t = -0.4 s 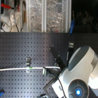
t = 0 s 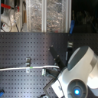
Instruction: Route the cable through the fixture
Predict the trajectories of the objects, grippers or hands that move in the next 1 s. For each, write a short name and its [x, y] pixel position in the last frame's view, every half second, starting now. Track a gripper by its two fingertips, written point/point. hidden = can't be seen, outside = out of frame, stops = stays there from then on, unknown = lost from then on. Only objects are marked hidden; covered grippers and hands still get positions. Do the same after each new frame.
white cable with green mark: [32, 68] [26, 68] [21, 68]
robot's right gripper: [61, 42]/[62, 42] [55, 43]/[55, 42] [50, 43]/[50, 42]

